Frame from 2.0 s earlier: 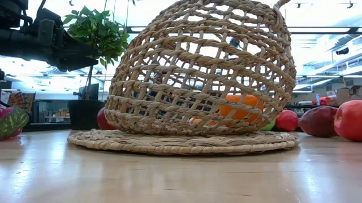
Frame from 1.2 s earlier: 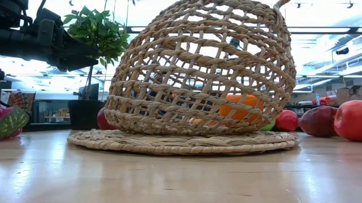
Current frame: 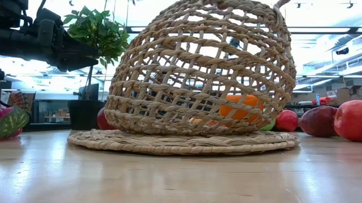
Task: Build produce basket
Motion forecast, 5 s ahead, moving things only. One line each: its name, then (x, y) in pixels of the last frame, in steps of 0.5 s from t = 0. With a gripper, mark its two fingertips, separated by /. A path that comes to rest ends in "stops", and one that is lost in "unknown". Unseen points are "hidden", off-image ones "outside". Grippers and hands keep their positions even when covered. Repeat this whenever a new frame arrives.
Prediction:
red apple: (222, 2) (218, 23) (214, 44) (207, 61) (193, 60) (194, 67) (196, 84) (193, 92) (190, 100) (188, 106) (188, 106)
robot's right gripper: outside (219, 18)/(206, 21) (216, 48)/(200, 51) (214, 56)/(198, 61) (195, 54)/(187, 58) (189, 47)/(187, 56) (198, 74)/(192, 85) (198, 76)/(194, 88) (196, 75)/(194, 87) (191, 48)/(191, 67) outside/(206, 30)

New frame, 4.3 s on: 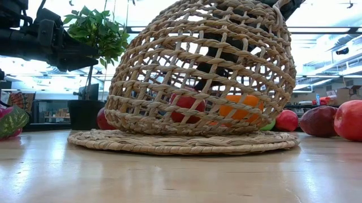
red and yellow mango: (212, 120) (212, 120) (212, 120) (212, 120) (212, 120) (212, 120) (212, 119) (213, 119) (214, 119) (218, 111) (231, 76)
robot's right gripper: (195, 71)/(196, 86) (195, 24)/(194, 48) outside/(235, 25) (245, 42)/(249, 59) (223, 68)/(232, 81) (205, 87)/(211, 96) (198, 102)/(202, 107) (201, 117)/(205, 119) (205, 121)/(208, 123) (209, 105)/(214, 110) (224, 74)/(230, 81)

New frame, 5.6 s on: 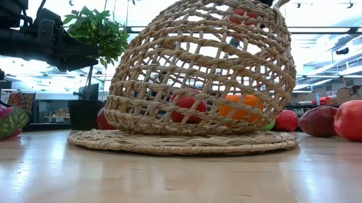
red and yellow mango: (242, 16) hidden hidden (210, 14) (216, 9) (223, 3) hidden hidden hidden hidden (222, 22)
robot's right gripper: (236, 4)/(237, 22) outside outside (213, 7)/(198, 2) (215, 4)/outside outside outside outside outside outside (221, 4)/(214, 31)

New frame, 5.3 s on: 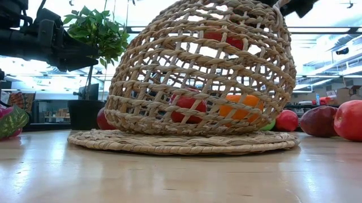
red apple: (188, 106) (188, 106) (188, 107) (185, 108) (178, 108) stops
red and yellow mango: (221, 39) (215, 47) (205, 77) (214, 81) (204, 112) stops
dark red mango: (321, 121) (321, 121) (321, 121) (321, 121) (321, 121) (321, 121) (321, 121) (321, 121) (321, 121) (321, 121) (303, 104)
robot's right gripper: (223, 25)/(218, 44) (212, 37)/(207, 50) (207, 70)/(199, 77) (213, 71)/(204, 82) (215, 31)/(205, 51) (249, 3)/(242, 26) (280, 46)/(285, 60) (305, 90)/(319, 96) (306, 104)/(324, 109) (309, 116)/(329, 121) (306, 117)/(323, 122)

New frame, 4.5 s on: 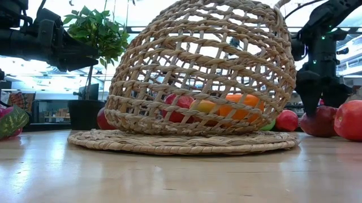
dark red mango: (321, 121) (303, 104) (285, 86) (266, 58) (245, 13) hidden hidden (208, 8) (207, 2) hidden (203, 8)
robot's right gripper: (309, 116)/(329, 121) (306, 117)/(323, 122) (282, 93)/(296, 103) (252, 38)/(261, 53) outside/(236, 9) outside outside outside outside outside outside/(200, 15)

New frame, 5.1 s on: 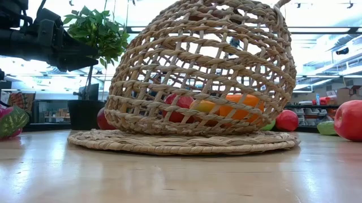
dark red mango: (203, 8) (201, 23) (199, 37) (197, 52) (195, 82) (198, 95) (199, 97) (200, 101) (200, 105) stops
robot's right gripper: (197, 3)/(206, 25) outside/(216, 26) (204, 19)/(221, 40) (185, 40)/(205, 62) (183, 71)/(198, 88) (188, 79)/(204, 95) (194, 84)/(209, 99) (198, 79)/(208, 98) (193, 51)/(199, 77) (202, 4)/(202, 35) outside

